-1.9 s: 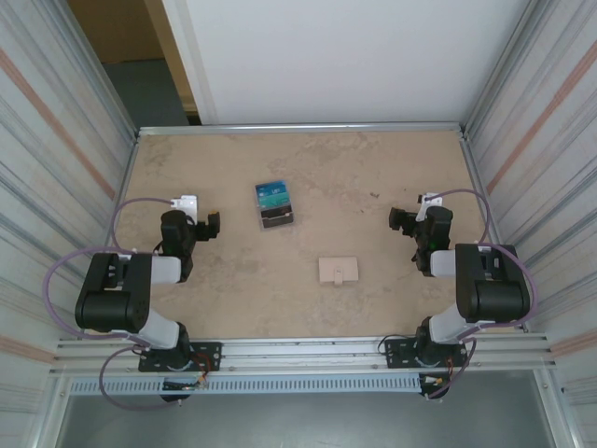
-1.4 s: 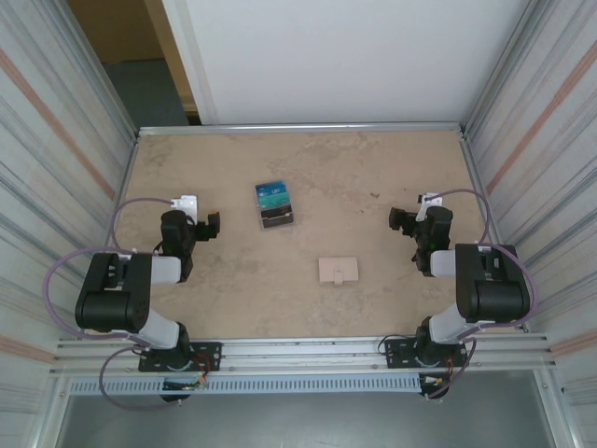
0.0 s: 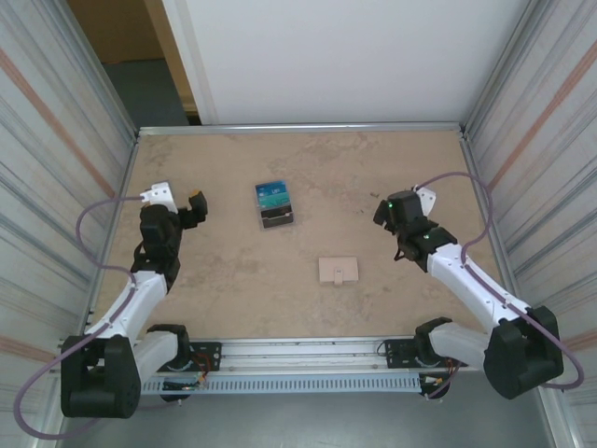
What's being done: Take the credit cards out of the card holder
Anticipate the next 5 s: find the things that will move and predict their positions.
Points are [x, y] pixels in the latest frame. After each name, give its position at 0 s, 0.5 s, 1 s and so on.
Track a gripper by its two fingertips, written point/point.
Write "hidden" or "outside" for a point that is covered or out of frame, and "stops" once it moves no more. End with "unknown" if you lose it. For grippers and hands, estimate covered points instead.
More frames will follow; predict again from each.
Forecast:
pink card holder: [338, 270] [338, 270] [338, 270] [338, 270] [335, 264] [332, 257] [329, 251] [316, 232] [305, 218] [301, 220] [307, 218]
robot's left gripper: [161, 200]/[194, 192] [216, 195]/[248, 202] [308, 230]/[316, 260] [333, 253]/[331, 283] [334, 254]/[333, 284] [335, 256]/[335, 278] [321, 245]/[327, 263] [310, 225]/[324, 239] [302, 222]/[317, 235] [294, 222]/[311, 237] [264, 202]/[290, 216]
robot's right gripper: [389, 207]/[420, 222] [369, 248]/[399, 267] [383, 248]/[411, 271] [389, 247]/[416, 271] [391, 249]/[418, 274] [388, 250]/[414, 275] [370, 241]/[388, 265] [334, 226]/[350, 242] [309, 212]/[324, 223] [311, 212]/[314, 213] [314, 205]/[317, 206]

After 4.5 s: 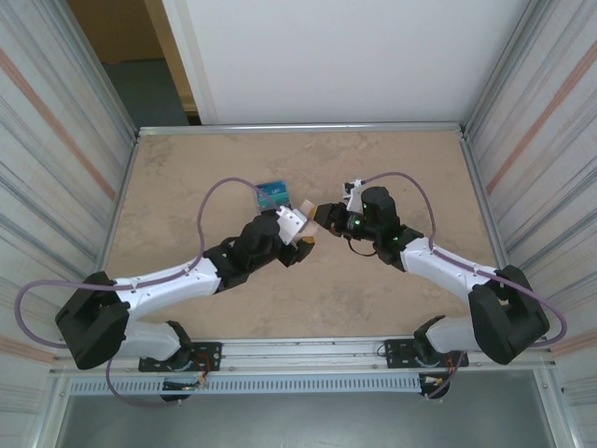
pink card holder: [301, 220] [307, 218] [309, 219] [305, 226] [302, 226] [292, 215] [289, 211] stops
robot's left gripper: [294, 222]/[311, 237] [265, 202]/[291, 217] [271, 214]/[286, 228] [295, 232]/[301, 246] [297, 237]/[298, 240] [286, 227]/[289, 230] [284, 216]/[287, 218] stops
robot's right gripper: [311, 212]/[314, 213] [314, 205]/[317, 206] [313, 206]/[316, 205] [305, 214]/[307, 213] [303, 215]/[306, 212] [315, 198]/[336, 194] [305, 211]/[324, 210] [291, 208]/[305, 208] [289, 206]/[303, 205] [292, 206]/[299, 206] [296, 204]/[298, 204]

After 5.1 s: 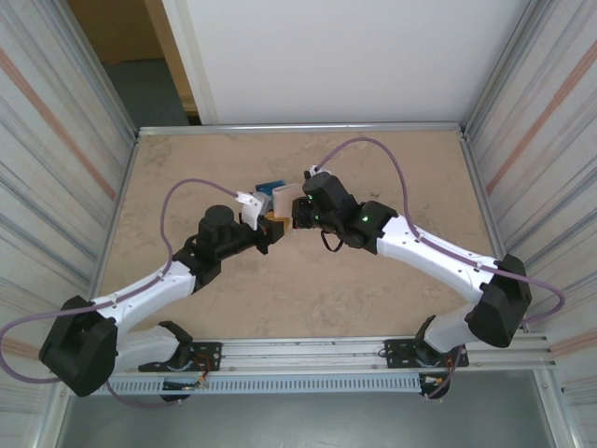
pink card holder: [288, 207] [288, 206] [283, 203] [291, 207] [293, 211] [292, 216] [298, 217] [301, 213] [299, 210] [296, 207] [294, 205]
robot's left gripper: [285, 217]/[288, 219] [285, 218]/[288, 220] [280, 215]/[282, 217] [289, 218]/[290, 221] [292, 224]/[292, 226] [292, 222]/[292, 227] [283, 205]/[293, 224] [289, 215]/[298, 227] [287, 216]/[290, 219] [286, 214]/[287, 215] [288, 210]/[288, 210]
robot's right gripper: [296, 204]/[297, 204] [305, 207]/[305, 207] [311, 205]/[326, 206] [310, 206]/[327, 203] [309, 212]/[313, 208] [308, 212]/[309, 211] [314, 216]/[314, 215] [317, 210]/[318, 210] [318, 209]/[319, 208] [315, 211]/[317, 209] [300, 216]/[314, 208]

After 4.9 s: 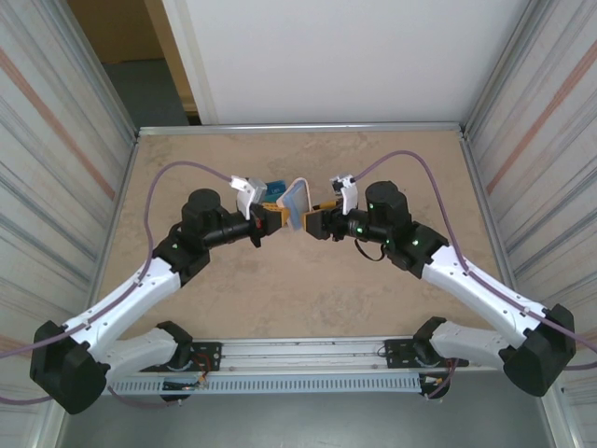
pink card holder: [294, 204] [294, 207] [296, 208] [299, 209] [298, 209] [298, 209] [305, 208] stops
robot's left gripper: [287, 210]/[288, 211] [289, 213]/[289, 214] [290, 216]/[291, 216] [291, 216]/[291, 216] [292, 215]/[292, 215] [292, 215]/[292, 216] [292, 216]/[292, 217] [294, 212]/[294, 213] [296, 210]/[301, 218] [292, 211]/[294, 213] [290, 207]/[293, 209]
robot's right gripper: [302, 215]/[314, 208] [298, 221]/[316, 210] [304, 216]/[317, 208] [311, 212]/[328, 203] [303, 222]/[324, 208] [305, 220]/[325, 207] [313, 214]/[325, 207] [320, 210]/[323, 208] [319, 210]/[321, 209] [316, 211]/[329, 206] [311, 220]/[341, 206]

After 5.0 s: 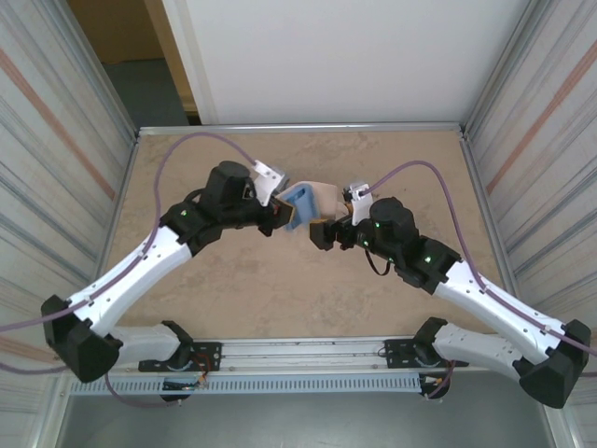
pink card holder: [306, 204] [303, 219] [295, 218] [306, 229] [317, 240] [321, 250] [320, 258] [320, 265] stops
robot's left gripper: [291, 207]/[293, 209] [289, 222]/[291, 224] [280, 221]/[282, 222] [291, 229]/[293, 230] [306, 239]/[307, 240] [309, 257]/[311, 257] [309, 264]/[311, 264] [301, 262]/[310, 263] [283, 247]/[300, 252] [288, 260]/[301, 265] [292, 261]/[302, 266]
robot's right gripper: [311, 220]/[341, 206] [323, 212]/[357, 202] [309, 214]/[321, 211] [313, 213]/[314, 213] [329, 225]/[330, 225] [338, 233]/[342, 234] [335, 233]/[344, 236] [335, 232]/[344, 235] [329, 234]/[340, 237] [322, 249]/[328, 250] [318, 266]/[323, 267]

